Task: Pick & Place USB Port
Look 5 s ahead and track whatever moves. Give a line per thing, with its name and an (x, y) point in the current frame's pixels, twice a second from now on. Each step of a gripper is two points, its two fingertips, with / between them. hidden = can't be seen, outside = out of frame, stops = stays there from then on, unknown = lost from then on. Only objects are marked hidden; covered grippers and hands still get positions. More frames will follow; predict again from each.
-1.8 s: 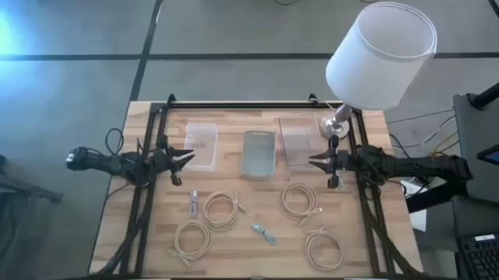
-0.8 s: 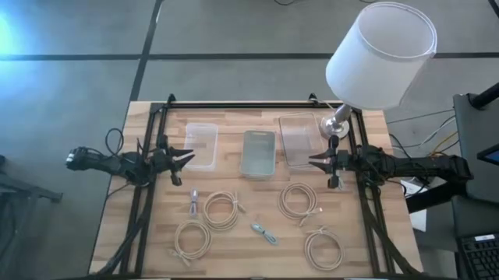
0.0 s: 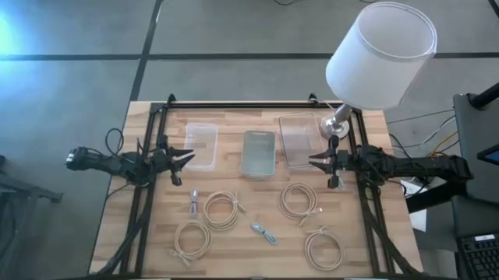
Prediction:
robot's left gripper: (193, 152)/(195, 156) (193, 152)/(195, 156) (193, 152)/(195, 156) (193, 152)/(195, 156) (193, 152)/(195, 156) (193, 152)/(195, 156) (193, 152)/(195, 156) (192, 150)/(193, 154) (193, 155)/(193, 159) (196, 150)/(197, 161) (199, 156)/(201, 166)
robot's right gripper: (308, 162)/(309, 158) (308, 161)/(309, 158) (308, 162)/(309, 158) (308, 161)/(309, 158) (308, 162)/(309, 158) (308, 161)/(309, 158) (309, 160)/(310, 156) (310, 158)/(310, 155) (318, 151)/(318, 147) (308, 152)/(308, 142) (291, 155)/(291, 144)

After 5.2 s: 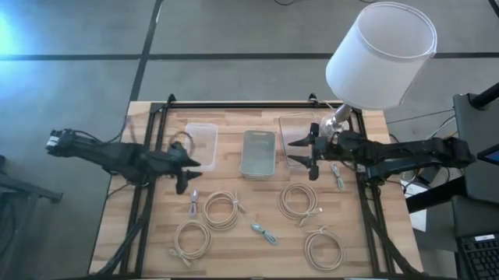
robot's left gripper: (201, 166)/(203, 174) (198, 185)/(202, 192) (188, 191)/(195, 196) (191, 194)/(196, 197) (210, 184)/(211, 185) (211, 149)/(212, 150) (203, 134)/(203, 135) (205, 138)/(206, 140) (206, 134)/(208, 139) (209, 127)/(212, 132) (220, 136)/(221, 140)
robot's right gripper: (287, 155)/(287, 145) (285, 156)/(285, 145) (285, 156)/(285, 146) (285, 156)/(285, 146) (285, 156)/(285, 146) (285, 156)/(285, 146) (285, 156)/(285, 146) (285, 156)/(285, 146) (285, 157)/(285, 146) (286, 160)/(286, 150) (296, 172)/(297, 164)

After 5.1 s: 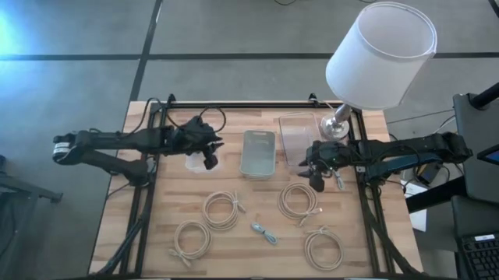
pale green USB cable: (338, 177) (338, 177) (338, 177) (338, 177) (338, 176) (338, 175) hidden (301, 151) (277, 157) stops
robot's left gripper: (222, 139)/(223, 143) (226, 147)/(227, 151) (227, 146)/(228, 151) (227, 147)/(228, 151) (227, 147)/(228, 151) (227, 147)/(228, 151) (227, 147)/(228, 151) (244, 159)/(245, 164) (265, 160)/(266, 164) (273, 160)/(274, 165) (275, 161)/(275, 165)
robot's right gripper: (298, 175)/(299, 167) (319, 184)/(323, 180) (329, 173)/(334, 169) (333, 173)/(339, 169) (336, 172)/(339, 169) (331, 173)/(331, 173) (338, 163)/(338, 163) (292, 146)/(292, 146) (274, 155)/(274, 155) stops

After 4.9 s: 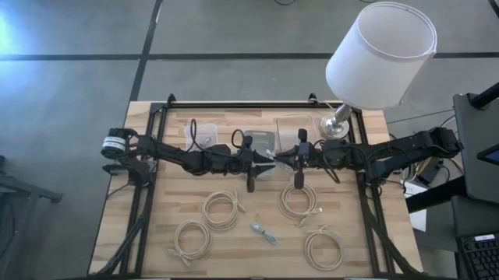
pale green USB cable: (277, 159) (277, 159) (276, 159) (273, 160) (273, 159) (273, 160) (272, 160) (272, 160) (265, 159) (246, 157) hidden
robot's left gripper: (274, 161)/(275, 165) (274, 159)/(275, 165) (275, 153)/(277, 164) (279, 154)/(281, 164) (279, 161)/(279, 162) (278, 162)/(278, 164) (277, 162)/(278, 164) (278, 161)/(278, 163) (277, 161)/(277, 162) (269, 159)/(269, 161) (219, 147)/(219, 148)

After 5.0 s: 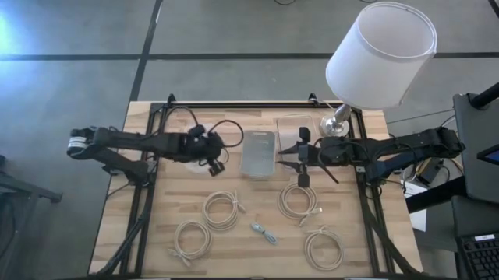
light blue USB cable: (264, 234) (264, 234) (264, 234) (264, 234) (264, 234) (264, 234) (264, 234) (264, 234) (264, 234) (264, 233) (257, 217)
robot's left gripper: (219, 147)/(219, 148) (203, 146)/(204, 147) (201, 153)/(203, 156) (202, 143)/(205, 148) (212, 134)/(215, 139) (241, 164)/(241, 169) (253, 188)/(252, 197) (257, 210)/(253, 220) (259, 222)/(254, 231) (257, 226)/(255, 230) (255, 217)/(254, 219)
robot's right gripper: (278, 161)/(279, 154) (279, 162)/(279, 155) (279, 162)/(279, 156) (279, 163)/(279, 157) (279, 170)/(279, 161) (279, 170)/(279, 162) (280, 171)/(279, 163) (281, 174)/(280, 166) (283, 177)/(283, 169) (285, 178)/(285, 172) (286, 179)/(285, 172)

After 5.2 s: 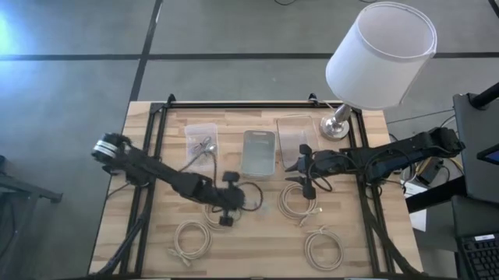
light blue USB cable: (253, 208) (220, 168) (202, 158) (204, 157) stops
coiled beige cable: (221, 210) (221, 210) (221, 210) (221, 210) (221, 210) (221, 210) (221, 210) (222, 210) (225, 212) (237, 211) (248, 207)
robot's left gripper: (246, 201)/(245, 203) (210, 159)/(210, 160) (192, 159)/(194, 161) (194, 159)/(196, 161) (195, 156)/(198, 162) (219, 156)/(222, 163) (228, 183)/(228, 191) (227, 189)/(228, 198) (226, 196)/(226, 204) (235, 202)/(234, 204) (255, 184)/(255, 185)
robot's right gripper: (285, 178)/(285, 172) (285, 178)/(285, 172) (285, 178)/(285, 172) (285, 178)/(285, 172) (285, 178)/(285, 172) (285, 183)/(284, 177) (287, 193)/(286, 187) (282, 196)/(281, 190) (275, 197)/(274, 191) (272, 199)/(271, 193) (287, 199)/(286, 193)

